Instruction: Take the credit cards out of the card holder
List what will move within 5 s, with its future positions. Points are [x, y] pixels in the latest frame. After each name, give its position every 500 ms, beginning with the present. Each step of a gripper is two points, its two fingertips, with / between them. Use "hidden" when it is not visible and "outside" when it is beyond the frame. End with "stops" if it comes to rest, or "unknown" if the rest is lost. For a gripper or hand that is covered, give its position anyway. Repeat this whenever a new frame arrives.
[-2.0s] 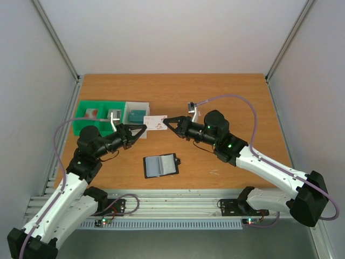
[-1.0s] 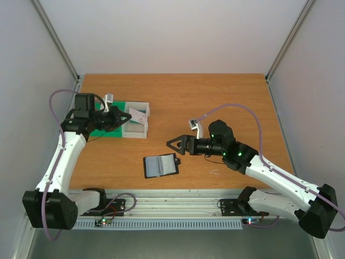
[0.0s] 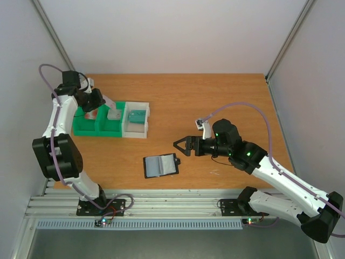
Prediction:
white floral card: [109, 103] [112, 108] [114, 110] [114, 113] stops
robot's left gripper: [104, 102]/[104, 102] [108, 107]/[108, 107] [109, 108]/[109, 107] [108, 111]/[112, 108] [104, 110]/[112, 104] [109, 124]/[118, 118] [128, 146]/[137, 141] [136, 157]/[143, 151] [142, 159]/[148, 152] [145, 159]/[150, 153] [150, 160]/[152, 157]
robot's right gripper: [174, 144]/[188, 143] [175, 142]/[188, 142] [176, 141]/[190, 141] [177, 140]/[191, 140] [179, 141]/[196, 142] [175, 146]/[187, 147] [166, 156]/[173, 157] [159, 164]/[165, 164] [161, 164]/[161, 164] stops

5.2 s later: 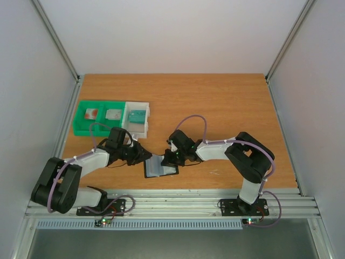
robot's left gripper: [151, 156]/[152, 155] [152, 157]/[155, 154] [148, 159]/[152, 156] [147, 160]/[152, 156] [148, 160]/[152, 156] [149, 159]/[152, 156] [151, 158]/[154, 155] [156, 157]/[159, 153] [164, 160]/[167, 157] [163, 158]/[166, 155] [160, 160]/[164, 157]
robot's right gripper: [162, 164]/[162, 164] [162, 164]/[163, 164] [159, 161]/[163, 162] [163, 164]/[163, 164] [163, 164]/[163, 164] [163, 164]/[163, 164] [163, 164]/[164, 164] [164, 163]/[165, 164] [170, 157]/[172, 158] [173, 157]/[175, 157] [173, 163]/[175, 163]

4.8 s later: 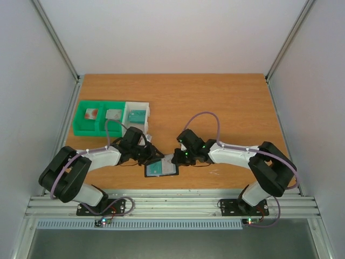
white floral card: [169, 165] [169, 165] [169, 165] [169, 164] [167, 164] [166, 163] [164, 163] [161, 161] [160, 155] [167, 159] [170, 164]
robot's left gripper: [160, 159]/[164, 156] [159, 161]/[163, 158] [161, 160]/[164, 158] [163, 159]/[163, 159] [161, 158]/[161, 158] [158, 158]/[158, 158] [160, 159]/[161, 157] [158, 156]/[158, 156] [155, 150]/[155, 150] [164, 152]/[164, 152] [168, 156]/[168, 156]
robot's right gripper: [172, 161]/[174, 162] [175, 164]/[176, 164] [174, 164]/[175, 164] [174, 164]/[175, 164] [172, 163]/[173, 163] [171, 163]/[172, 163] [169, 163]/[169, 163] [169, 163]/[169, 163] [172, 159]/[174, 159] [176, 149]/[179, 148] [175, 159]/[179, 157]

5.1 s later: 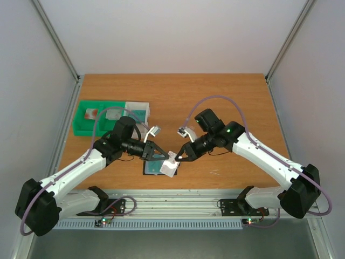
white floral card: [170, 165] [169, 149] [169, 133] [169, 122] [168, 121] [163, 117] [148, 110] [126, 106] [114, 110] [112, 112] [113, 113]
robot's left gripper: [169, 157]/[169, 157] [163, 149]/[168, 149] [153, 139]/[160, 135] [156, 131]/[159, 126] [159, 128]/[159, 128] [157, 125]/[157, 125] [140, 114]/[140, 114] [115, 109]/[115, 109] [107, 110]/[107, 110] [108, 113]/[108, 113] [109, 111]/[110, 111]
robot's right gripper: [176, 160]/[177, 159] [174, 154]/[174, 154] [176, 133]/[176, 133] [176, 122]/[176, 122] [176, 122]/[176, 122] [177, 126]/[182, 132] [185, 138]/[197, 142] [188, 144]/[201, 146] [188, 144]/[201, 144] stops

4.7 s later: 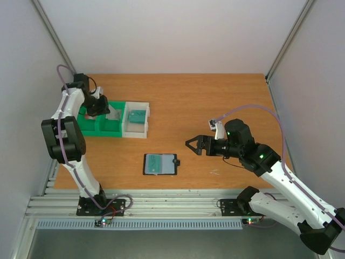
robot's left gripper: [109, 112]/[109, 112] [107, 111]/[111, 109] [105, 112]/[114, 107] [105, 115]/[120, 105] [117, 125]/[132, 116] [129, 140]/[142, 132] [142, 151]/[150, 147] [145, 158]/[148, 156] [146, 161]/[147, 160] stops
robot's right gripper: [186, 143]/[200, 144] [186, 143]/[200, 144] [185, 143]/[200, 146] [182, 146]/[197, 150] [177, 148]/[186, 151] [172, 152]/[179, 154] [164, 157]/[168, 158] [161, 161]/[163, 162] [159, 161]/[161, 162] [159, 161]/[160, 161] [162, 160]/[162, 160]

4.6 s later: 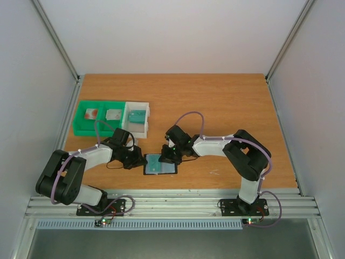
teal credit card: [155, 163] [157, 163] [158, 162] [159, 162] [164, 161] [170, 158] [164, 145] [161, 141] [162, 143] [164, 155] [167, 164]
robot's left gripper: [147, 162]/[147, 162] [147, 162]/[147, 162] [147, 162]/[147, 162] [147, 162]/[147, 162] [147, 162]/[147, 162] [145, 159]/[150, 155] [151, 144]/[155, 138] [157, 136]/[157, 136] [159, 138]/[159, 138] [162, 148]/[162, 148] [166, 157]/[166, 157]
robot's right gripper: [159, 161]/[160, 161] [162, 159]/[163, 160] [163, 159]/[163, 159] [164, 159]/[164, 159] [167, 157]/[167, 157] [174, 154]/[174, 154] [170, 142]/[170, 142] [167, 138]/[167, 138] [170, 140]/[174, 140] [169, 146]/[174, 145] [170, 150]/[170, 150]

